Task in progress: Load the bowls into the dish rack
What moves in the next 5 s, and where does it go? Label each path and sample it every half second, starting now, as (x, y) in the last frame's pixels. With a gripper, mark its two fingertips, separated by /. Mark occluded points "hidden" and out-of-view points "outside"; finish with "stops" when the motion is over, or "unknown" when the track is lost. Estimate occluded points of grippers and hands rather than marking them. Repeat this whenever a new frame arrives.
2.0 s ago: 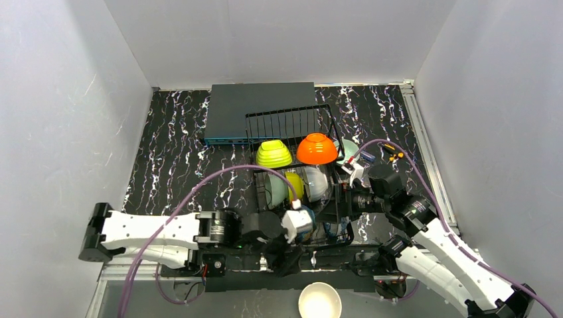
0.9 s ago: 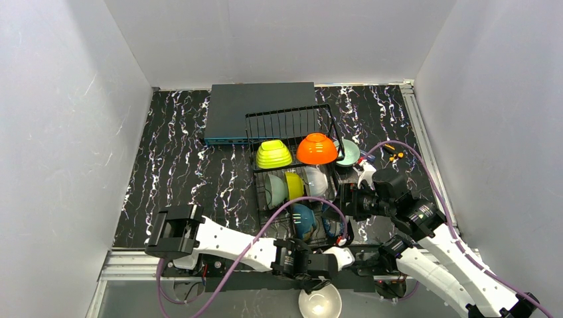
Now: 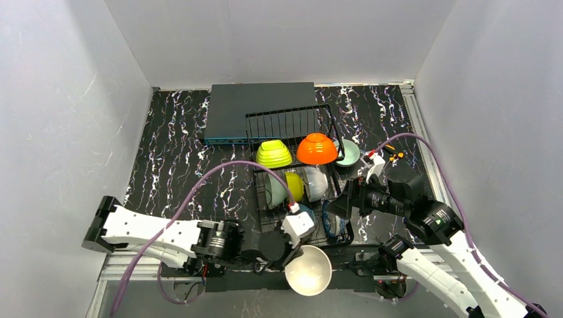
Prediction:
beige bowl with white interior: (308, 271) (298, 246) (289, 222) (293, 216) (298, 209) (300, 202) stops
robot's left gripper: (302, 250)/(303, 252) (284, 214)/(285, 215) (277, 214)/(279, 215) (285, 207)/(286, 208) (288, 198)/(290, 199) (290, 190)/(291, 190) (290, 188)/(291, 189) (280, 189)/(292, 193) (277, 192)/(293, 203) (302, 209)/(309, 223) (315, 217)/(316, 220)
robot's right gripper: (325, 206)/(342, 201) (322, 208)/(333, 197) (309, 208)/(317, 201) (307, 210)/(314, 207) (305, 205)/(310, 206) (304, 201)/(308, 203) (305, 199)/(310, 200) (306, 204)/(313, 204) stops

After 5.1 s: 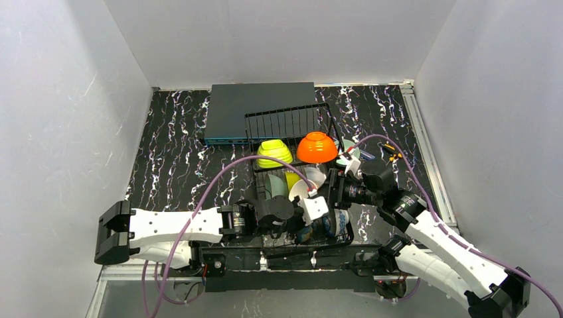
beige bowl with white interior: (304, 200) (293, 199) (274, 210) (280, 225) stops
robot's left gripper: (314, 217)/(315, 219) (302, 212)/(303, 214) (282, 216)/(283, 217) (290, 230)/(290, 230) (288, 231)/(289, 231) (290, 228)/(291, 228) stops

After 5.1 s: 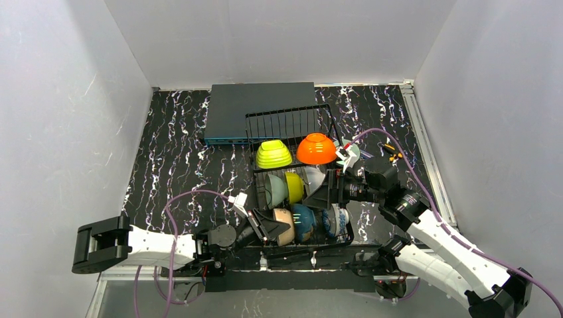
pale green bowl: (346, 153) (346, 153) (346, 153) (346, 153) (346, 153) (346, 153) (346, 153) (346, 152) (358, 124) (346, 91) (303, 97)
robot's left gripper: (288, 226)/(290, 225) (282, 225)/(286, 222) (267, 226)/(277, 222) (248, 216)/(263, 214) (228, 199)/(256, 200) (229, 189)/(256, 188) (235, 199)/(255, 189) (240, 199)/(258, 190) (223, 185)/(245, 177) (205, 151)/(233, 151) (227, 104)/(250, 126)
robot's right gripper: (303, 201)/(315, 198) (303, 202)/(315, 198) (304, 202)/(315, 198) (308, 201)/(323, 197) (325, 192)/(348, 191) (340, 186)/(363, 191) (341, 164)/(358, 174) (350, 157)/(353, 159) (366, 139)/(366, 139) (375, 92)/(375, 92) (305, 104)/(305, 104)

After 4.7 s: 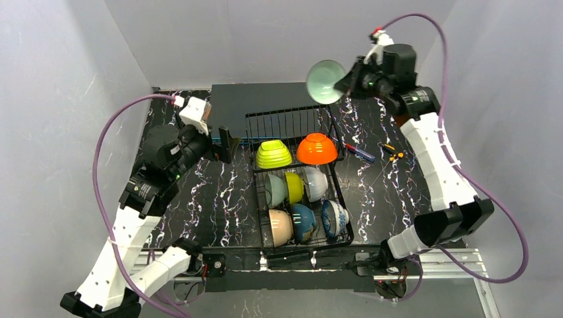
pale green bowl: (326, 82) (283, 110) (277, 114) (275, 115) (275, 116) (273, 116) (275, 113) (276, 114) (276, 115) (275, 117) (271, 122)
robot's left gripper: (213, 127)/(240, 138) (248, 106)/(257, 130) (273, 132)/(268, 146) (279, 134)/(272, 144) (273, 131)/(272, 133) (272, 132)/(271, 135) (282, 133)/(283, 136) (286, 128)/(287, 131) (285, 117)/(285, 118) (280, 117)/(280, 117) (276, 118)/(276, 118)
robot's right gripper: (338, 85)/(338, 85) (294, 114)/(294, 114) (287, 117)/(287, 117) (287, 119)/(287, 119) (288, 116)/(288, 116) (275, 114)/(289, 113) (288, 101)/(308, 99) (295, 110)/(315, 97) (290, 128)/(300, 101) (298, 131)/(302, 102) (291, 128)/(295, 106)

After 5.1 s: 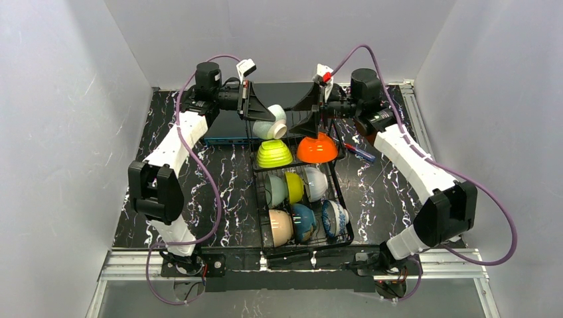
pale green bowl: (270, 123) (264, 130) (260, 125) stops
robot's left gripper: (275, 119)/(275, 118) (270, 119)/(276, 116) (244, 101)/(261, 108) (226, 115)/(249, 121) (221, 148)/(244, 148) (222, 156)/(243, 153) (222, 157)/(243, 153) (215, 167)/(236, 161) (205, 169)/(227, 163) (187, 173)/(213, 169) (193, 172)/(218, 171)
robot's right gripper: (289, 129)/(292, 108) (277, 134)/(281, 118) (271, 131)/(276, 116) (266, 131)/(272, 114) (263, 125)/(273, 108) (268, 123)/(283, 104) (276, 117)/(294, 96) (318, 95)/(339, 88) (370, 110)/(392, 117) (382, 174)/(404, 184) (375, 166)/(399, 172)

